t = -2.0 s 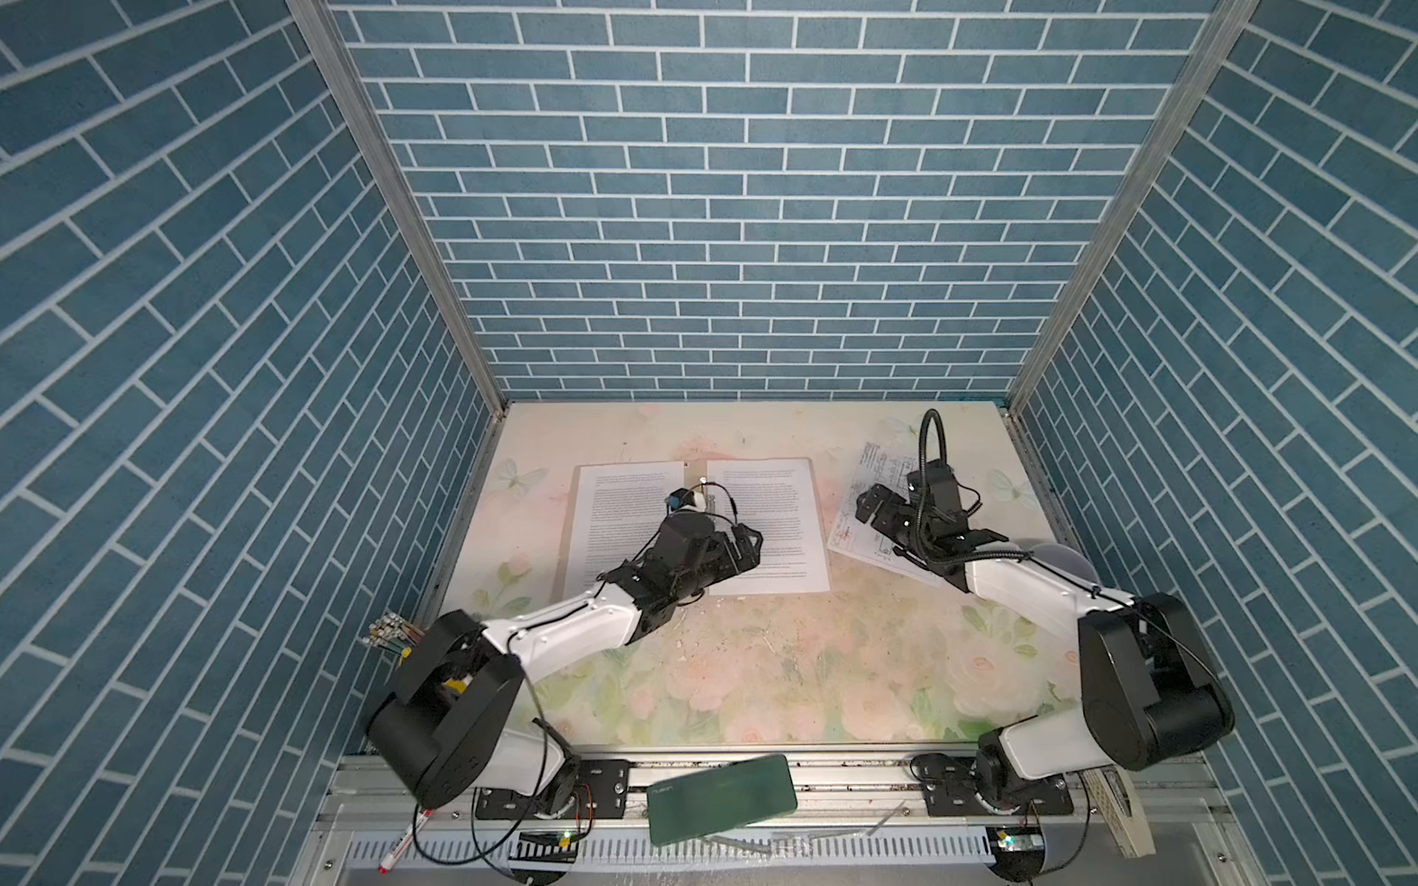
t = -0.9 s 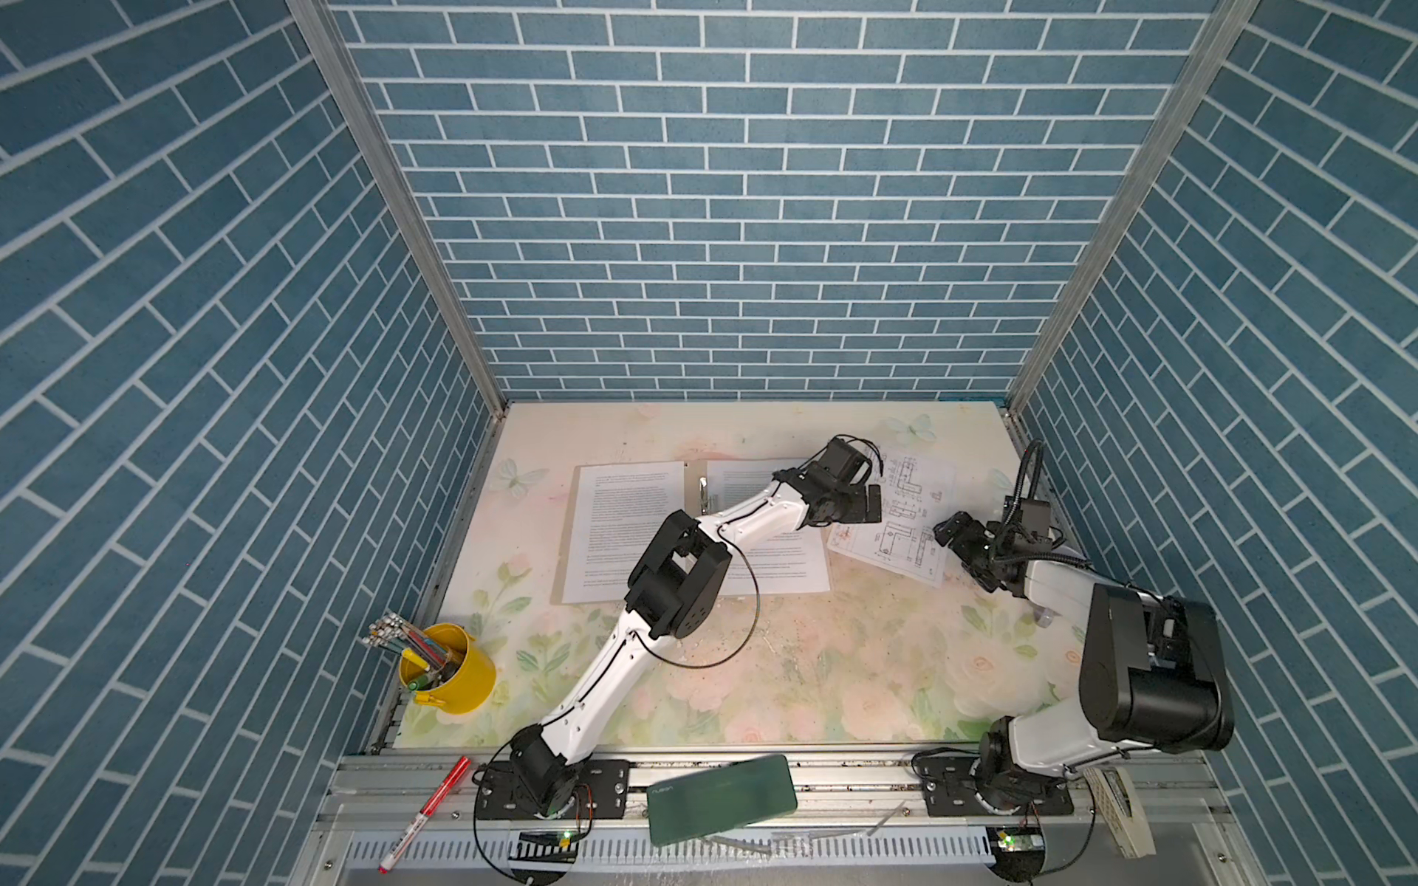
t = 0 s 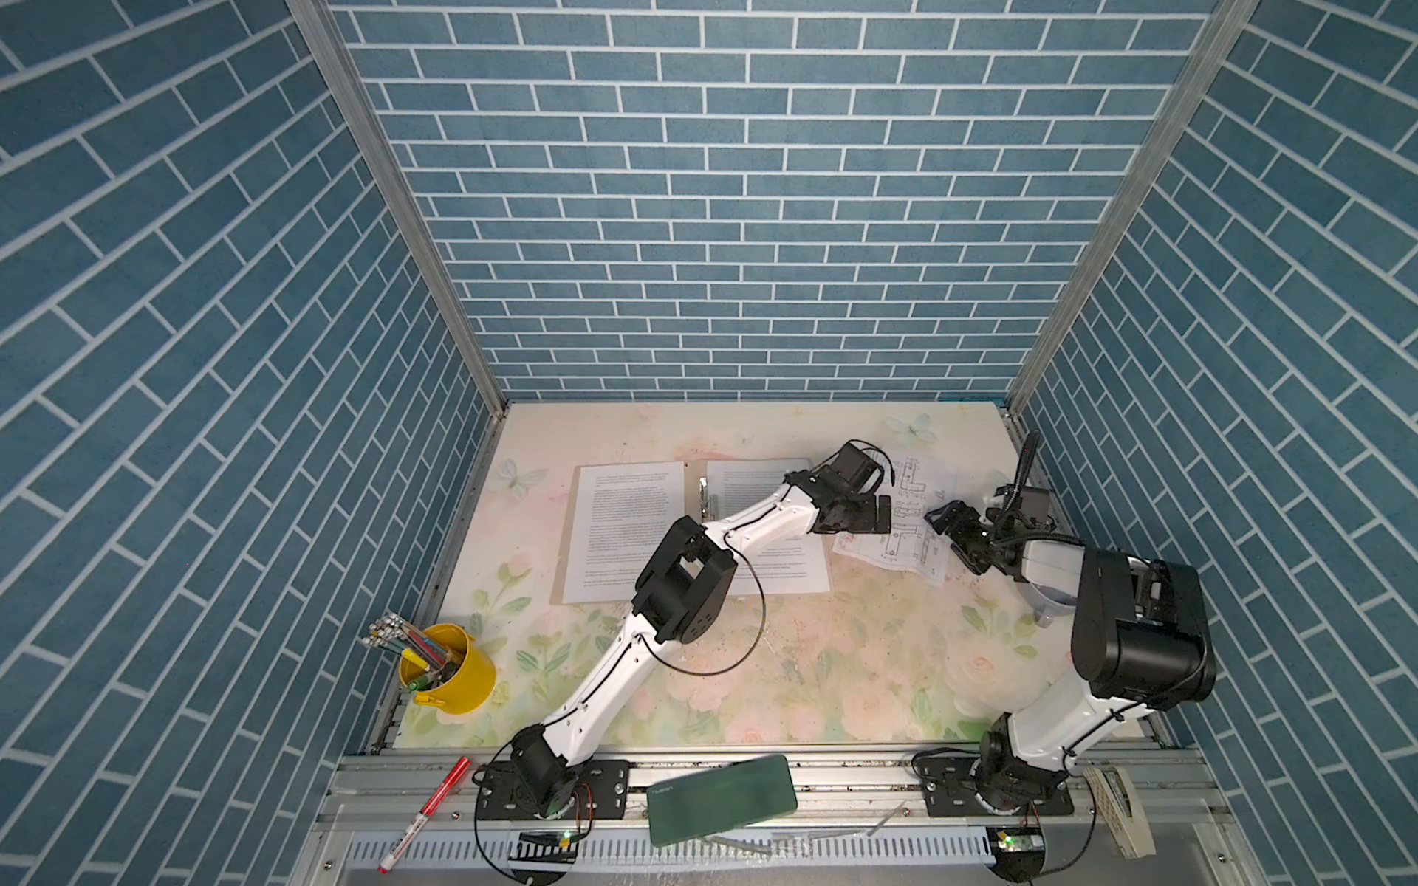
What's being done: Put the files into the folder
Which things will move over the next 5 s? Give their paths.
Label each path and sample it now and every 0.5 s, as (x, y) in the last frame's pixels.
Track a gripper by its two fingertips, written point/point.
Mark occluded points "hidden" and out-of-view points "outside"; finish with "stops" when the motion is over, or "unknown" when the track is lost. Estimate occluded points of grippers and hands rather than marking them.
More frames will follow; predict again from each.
robot's left gripper: (841, 522)/(889, 522) (854, 526)/(900, 520) (861, 528)/(905, 520) (868, 532)/(911, 523) (875, 537)/(905, 528) (877, 541)/(896, 535) (883, 526)/(899, 519) stops

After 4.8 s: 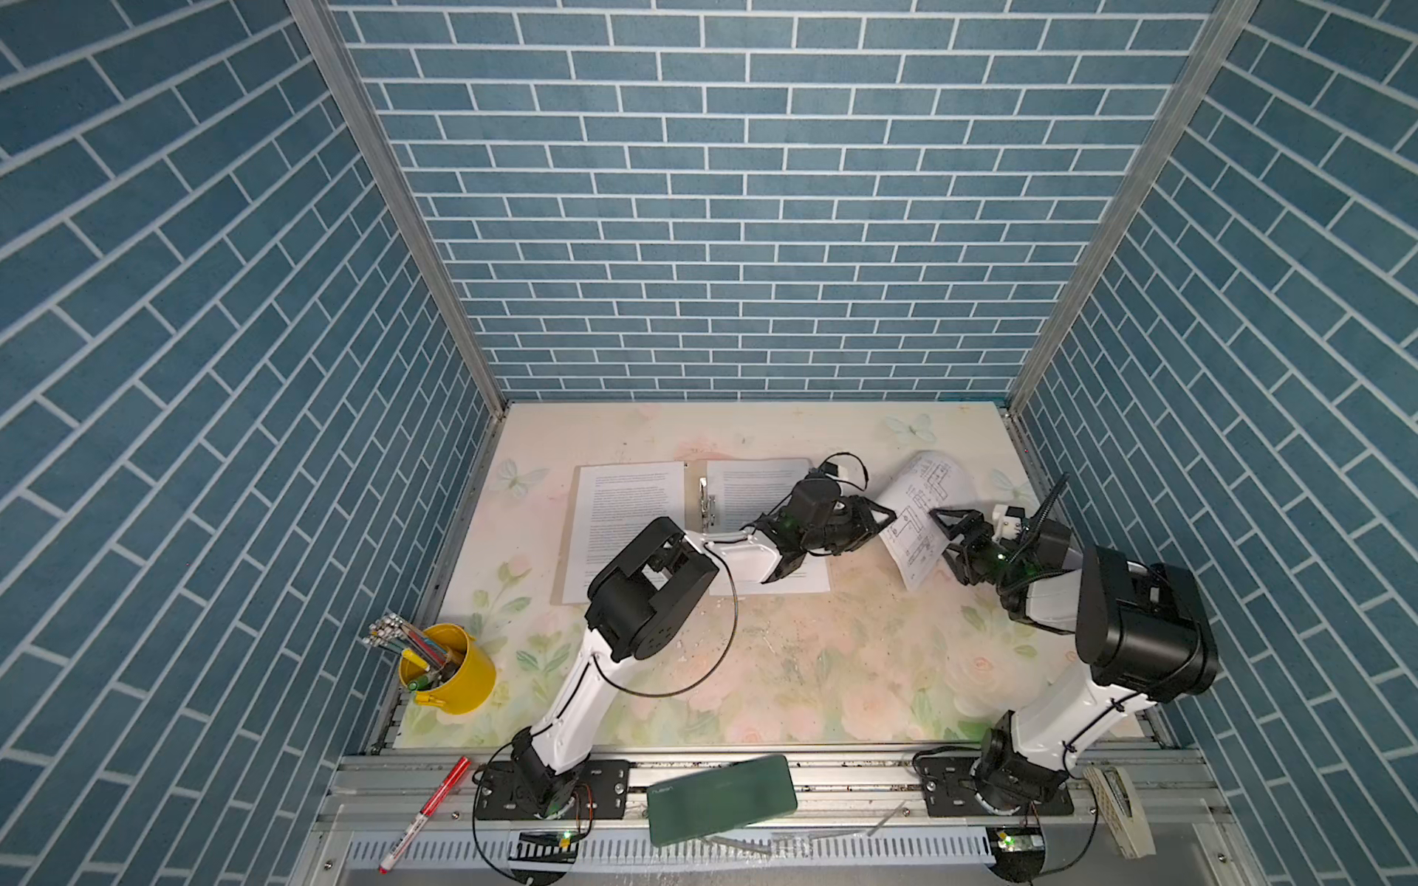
white sheet with technical drawing: (922, 509) (919, 509) (916, 511) (914, 512) (911, 514) (902, 494) (821, 474) (773, 488) (776, 527) (771, 524) (764, 523)
robot's left gripper: (884, 523)/(895, 515) (882, 522)/(893, 514) (874, 530)/(885, 522) (869, 534)/(880, 526) (857, 537)/(882, 525) (795, 528)/(840, 519) (694, 539)/(743, 527) (632, 552)/(680, 532) (634, 561)/(681, 540) (648, 565)/(693, 546) (658, 564)/(701, 545)
robot's right gripper: (933, 512)/(940, 543) (935, 511)/(938, 538) (943, 504)/(945, 522) (945, 510)/(947, 518) (936, 518)/(936, 518) (941, 459)/(941, 459) (832, 441)/(832, 441) (788, 425)/(788, 425) (815, 517)/(815, 517) (811, 522)/(811, 522) (803, 514)/(803, 514)

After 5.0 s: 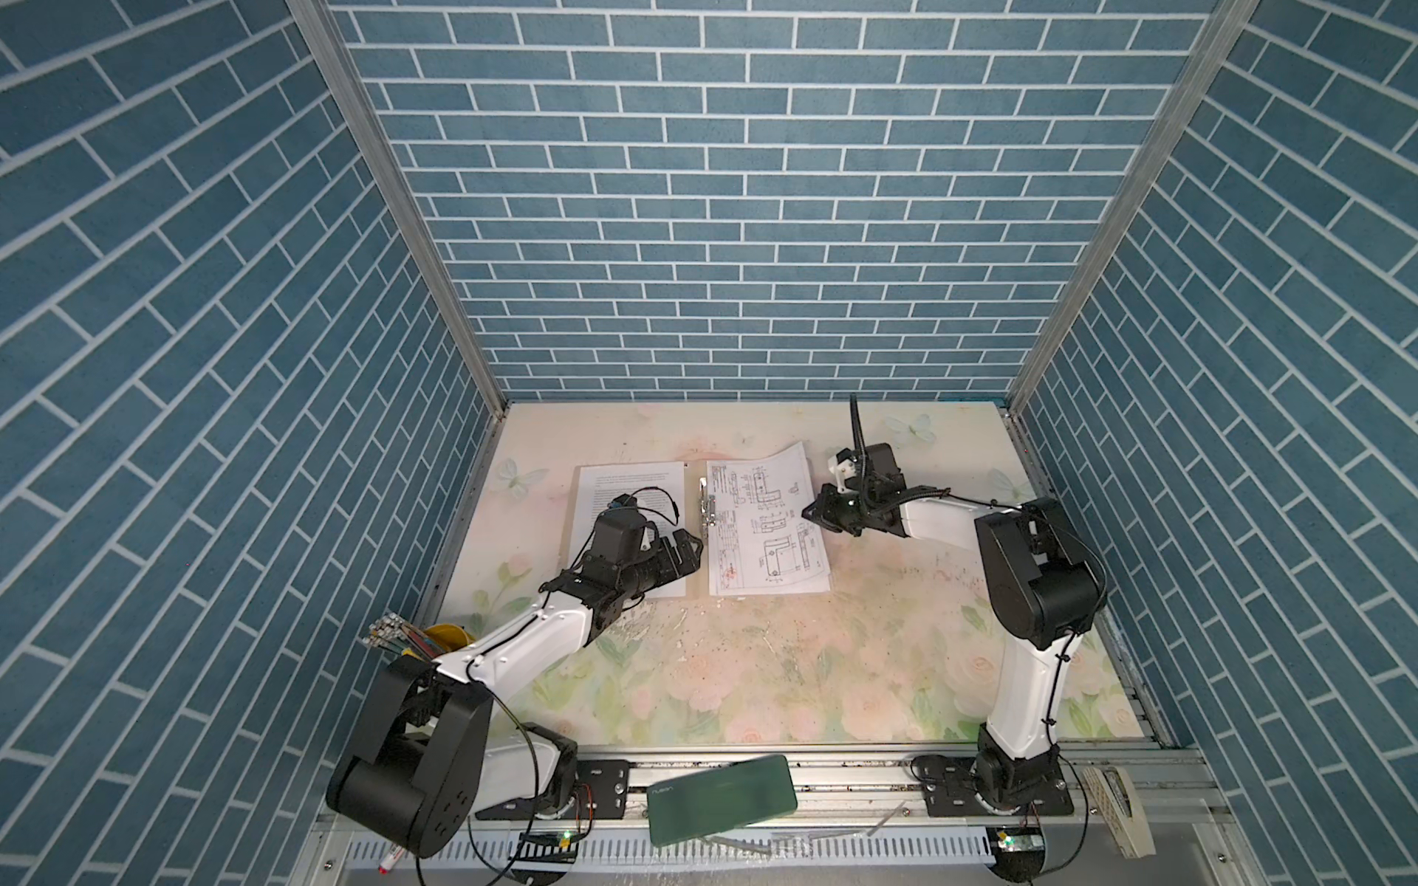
white sheet with technical drawing: (764, 523) (764, 523) (764, 523) (766, 524) (767, 525) (767, 525) (780, 529) (804, 537) (815, 540) stops
open tan folder with printed pages: (696, 529) (696, 529) (696, 529) (696, 529) (696, 529) (696, 529) (709, 534) (733, 541) (744, 545) stops
robot's left gripper: (658, 564)/(701, 545) (660, 560)/(702, 541) (661, 559)/(703, 540) (662, 559)/(704, 540) (679, 540)/(720, 522) (697, 528)/(736, 512) (711, 525)/(749, 508) (746, 540)/(783, 524) (735, 528)/(775, 513) (738, 496)/(776, 486) (752, 499)/(787, 490)
robot's right gripper: (803, 514)/(803, 514) (799, 515)/(799, 515) (797, 514)/(802, 517) (800, 515)/(820, 524) (817, 519)/(846, 529) (833, 520)/(861, 532) (840, 517)/(868, 529) (847, 512)/(874, 525) (858, 513)/(885, 527) stops

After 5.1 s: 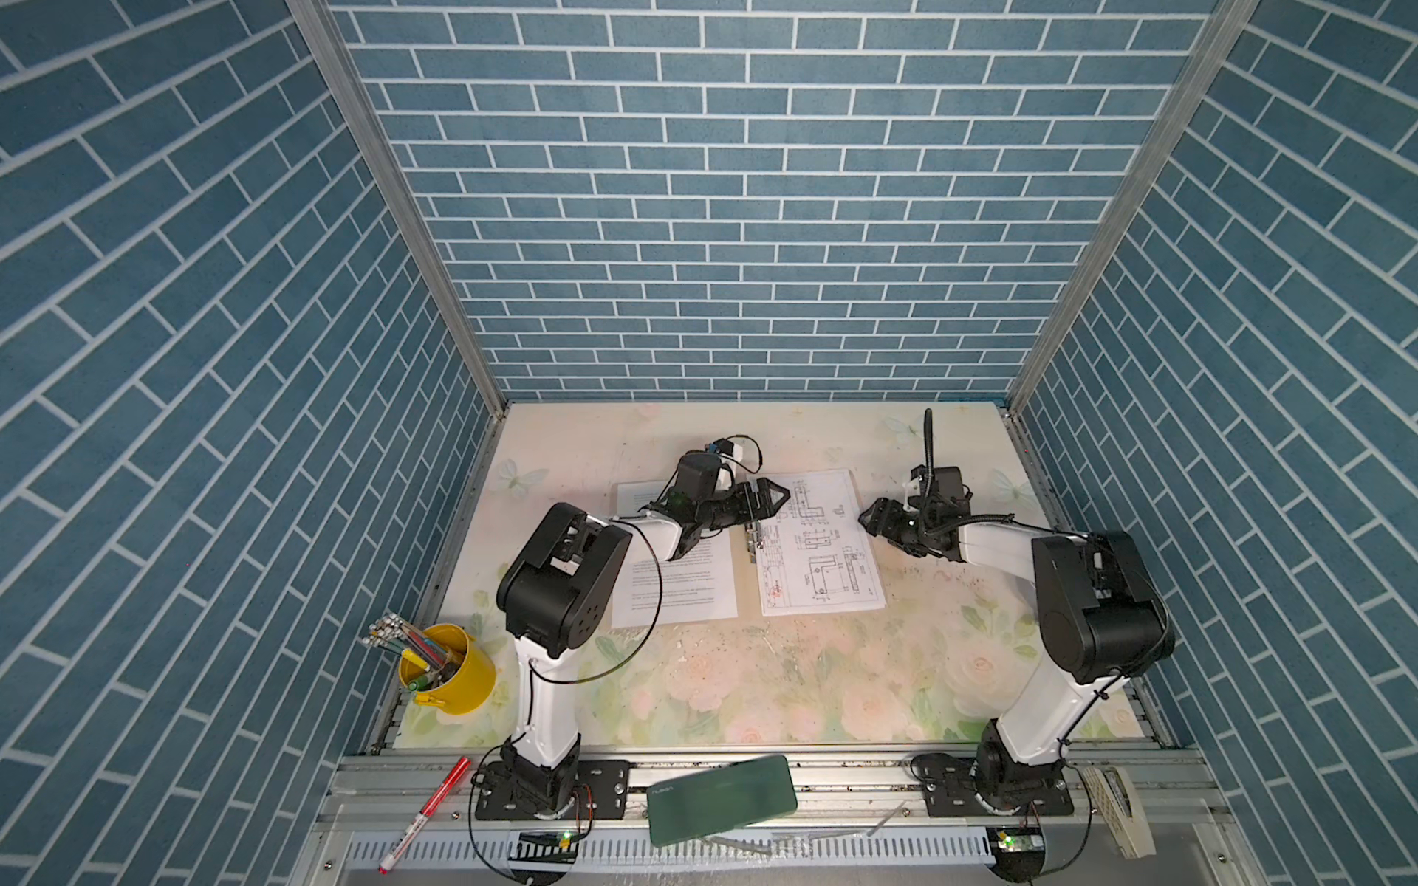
robot's left gripper: (755, 503)/(789, 494) (761, 509)/(797, 504) (732, 501)/(757, 494) (740, 514)/(749, 511) stops
robot's right gripper: (862, 519)/(888, 533) (865, 526)/(889, 540) (836, 532)/(851, 544) (799, 522)/(809, 532) (769, 526)/(776, 535) (754, 525)/(762, 534) (748, 530)/(754, 538) (749, 531)/(754, 538) (749, 532)/(753, 537) (750, 534)/(752, 538) (754, 544)/(755, 546)

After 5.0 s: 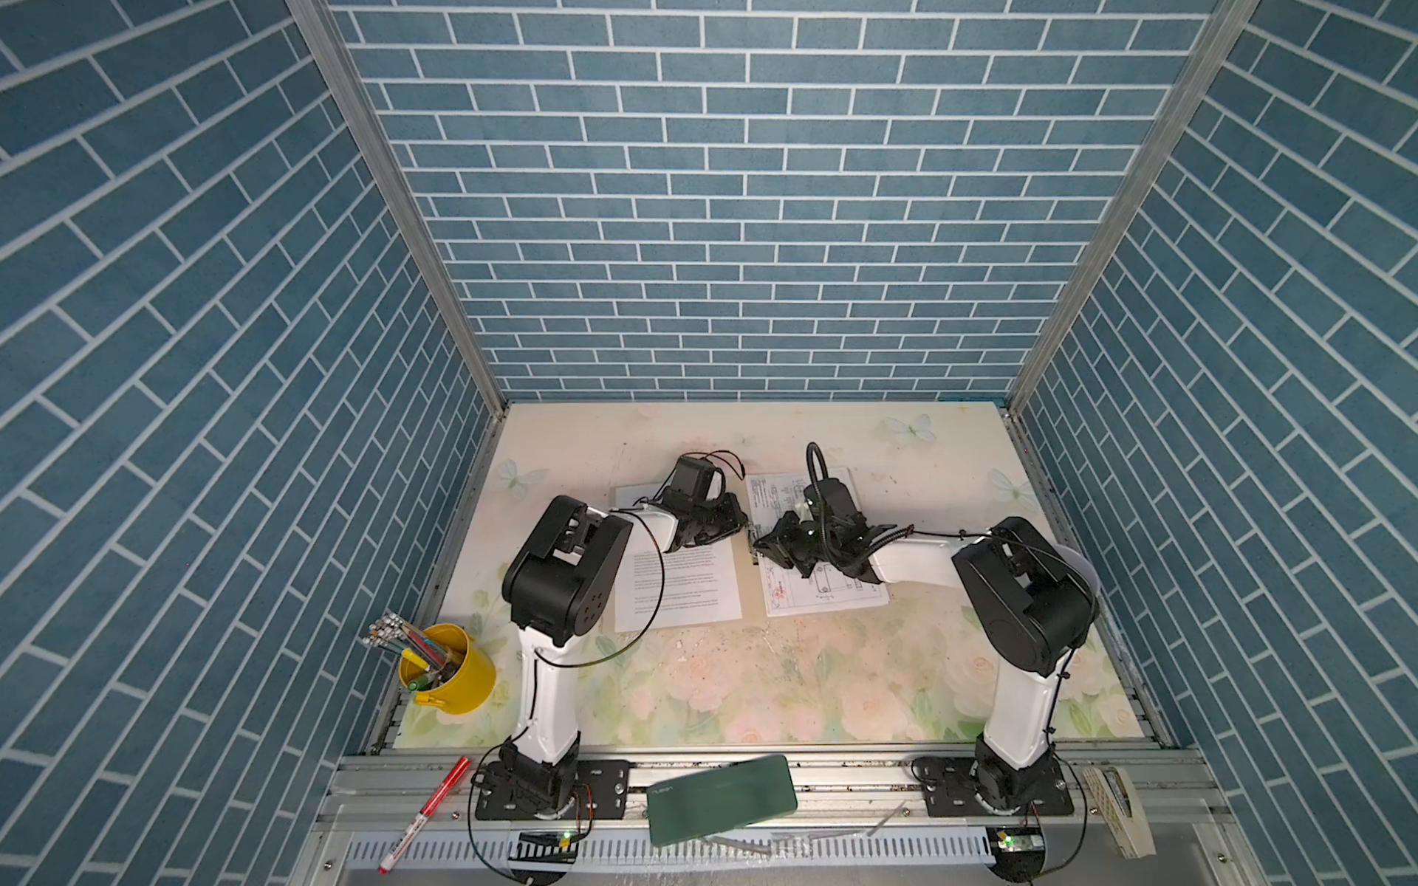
white sheet with technical drawing: (815, 540) (814, 535) (818, 530) (820, 525) (826, 519) (826, 520) (828, 553) (834, 561) stops
robot's left gripper: (743, 520)/(746, 518) (744, 521)/(747, 520) (747, 520)/(748, 519) (752, 518)/(753, 518) (754, 517)/(755, 516) (758, 518)/(759, 518) (762, 520)/(764, 520) (757, 522)/(768, 519) (757, 529)/(766, 525) (758, 520)/(766, 517) (759, 546)/(766, 542)

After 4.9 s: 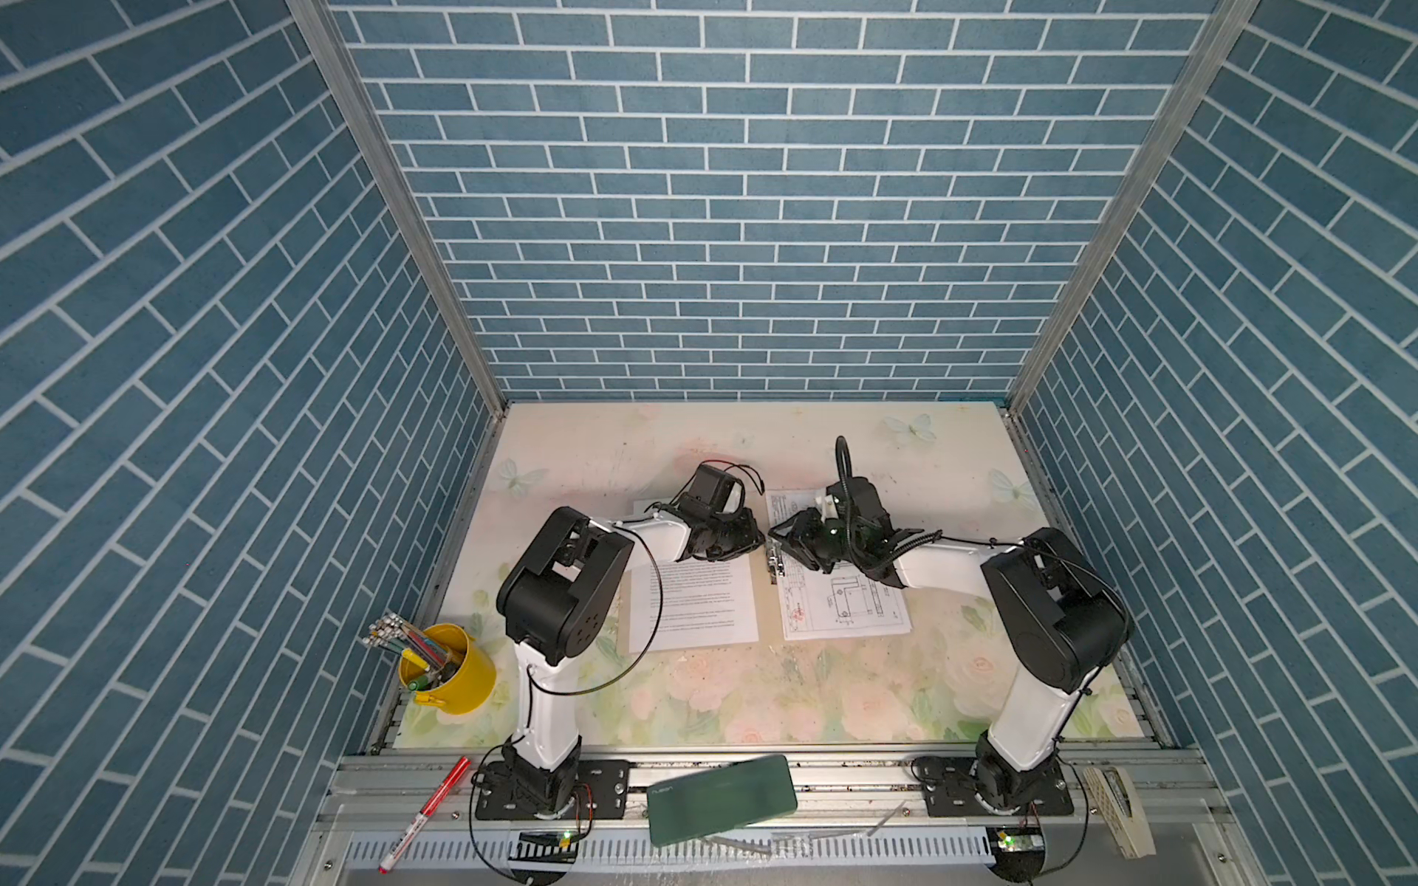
robot's right gripper: (770, 532)/(781, 545) (777, 534)/(788, 546) (784, 549)/(792, 558) (779, 555)/(785, 563) (774, 552)/(779, 560) (771, 554)/(776, 561) (771, 555)/(774, 559) (773, 560)/(773, 561) (775, 567)/(775, 567) stops

